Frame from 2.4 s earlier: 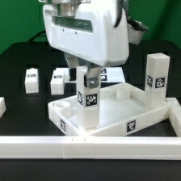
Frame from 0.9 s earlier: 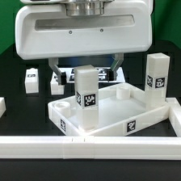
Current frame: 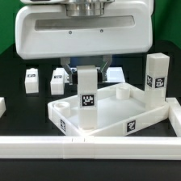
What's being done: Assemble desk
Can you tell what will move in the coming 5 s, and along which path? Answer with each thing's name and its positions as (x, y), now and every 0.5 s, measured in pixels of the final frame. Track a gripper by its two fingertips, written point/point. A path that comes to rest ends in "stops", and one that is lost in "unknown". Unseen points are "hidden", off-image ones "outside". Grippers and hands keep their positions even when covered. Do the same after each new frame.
white desk leg: (88, 98) (91, 99) (94, 99) (96, 99) (97, 99) (97, 99) (97, 99) (97, 99) (99, 100) (102, 100) (103, 100)
white desk leg: (157, 81) (155, 79) (155, 78) (153, 77) (152, 77) (152, 77) (152, 77) (152, 77) (150, 76) (149, 75) (154, 76)
gripper: (78, 82)/(95, 81) (82, 82)/(98, 84) (86, 82)/(96, 86) (84, 80)/(99, 88) (81, 81)/(115, 87) (79, 84)/(118, 84) (77, 86)/(116, 82) (87, 85)/(105, 83) (90, 85)/(108, 85) (94, 84)/(108, 87) (98, 84)/(106, 88)

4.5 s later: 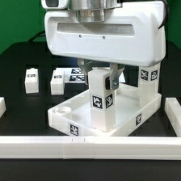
white desk top: (105, 110) (108, 110) (108, 110) (108, 110) (108, 110) (108, 110) (108, 110) (108, 110) (106, 110) (111, 110) (112, 110)
white desk leg: (102, 100) (103, 100) (105, 100) (105, 100) (105, 100) (106, 101) (106, 101) (107, 101) (112, 101) (114, 101) (115, 101)
white desk leg: (149, 75) (154, 76) (154, 76) (154, 76) (154, 76) (154, 76) (154, 76) (153, 75) (147, 73) (155, 74) (156, 74)
gripper: (94, 84)/(108, 87) (98, 84)/(106, 88) (91, 82)/(115, 90) (84, 84)/(121, 87) (83, 87)/(122, 85) (90, 87)/(121, 84) (97, 87)/(114, 85) (98, 86)/(116, 87) (104, 85)/(118, 88) (110, 84)/(119, 89) (99, 83)/(130, 90)

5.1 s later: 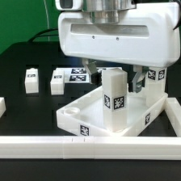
gripper: (98, 84)/(131, 89) (94, 86)/(134, 86) (95, 87)/(133, 84) (105, 87)/(122, 85) (106, 86)/(123, 86) (109, 85)/(125, 88) (111, 84)/(123, 88) (105, 82)/(127, 90) (101, 58)/(128, 63) (100, 58)/(128, 63) (90, 64)/(117, 68)

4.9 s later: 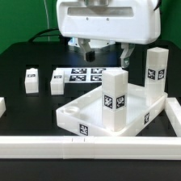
white desk top: (112, 109) (112, 109) (112, 109) (112, 109) (112, 108) (112, 108) (112, 108) (114, 107) (116, 106) (114, 105) (112, 104)
white desk leg: (115, 100) (115, 100) (115, 100) (115, 100) (120, 99) (120, 99) (121, 98) (132, 95) (145, 92) (151, 87) (154, 81)
white desk leg: (156, 74) (156, 74) (156, 74) (156, 74) (154, 72) (154, 72) (153, 71) (147, 69) (139, 65) (123, 63) (110, 62)
gripper: (92, 61)/(120, 66) (88, 68)/(115, 72) (78, 87)/(104, 93) (74, 100)/(98, 107) (76, 102)/(83, 104) (78, 102)/(81, 103) (78, 102)/(81, 103) (78, 103)/(80, 103) (80, 107)/(83, 107) (79, 106)/(82, 106) (84, 108)/(87, 108)

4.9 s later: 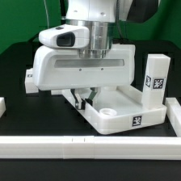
white desk top: (113, 105) (105, 103) (99, 102) (98, 105) (96, 108) (98, 112) (117, 119) (121, 121) stops
white desk leg: (156, 82) (149, 78) (145, 74) hidden hidden hidden hidden hidden hidden (158, 81) (158, 81)
white desk leg: (110, 62) hidden hidden hidden hidden (58, 74) (73, 78) (77, 81) stops
white desk leg: (58, 81) hidden hidden hidden hidden (53, 82) stops
gripper: (83, 108)/(86, 108) (83, 108)/(85, 107) (91, 112)/(92, 111) (92, 113)/(93, 112) (108, 120)/(108, 118) (112, 122)/(112, 121) (133, 131)/(132, 129) (135, 128)/(135, 127) (124, 113)/(122, 101) (110, 107)/(110, 95) (83, 100)/(102, 90)

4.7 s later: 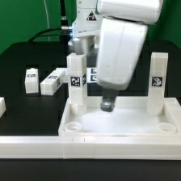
gripper: (107, 107)/(109, 95) (81, 100)/(104, 91) (67, 89)/(103, 88) (55, 87)/(95, 90) (20, 81)/(58, 84) (14, 81)/(50, 84) outside/(29, 83) (6, 81)/(35, 83) (12, 80)/(39, 81) (15, 81)/(41, 82) (23, 79)/(48, 80)

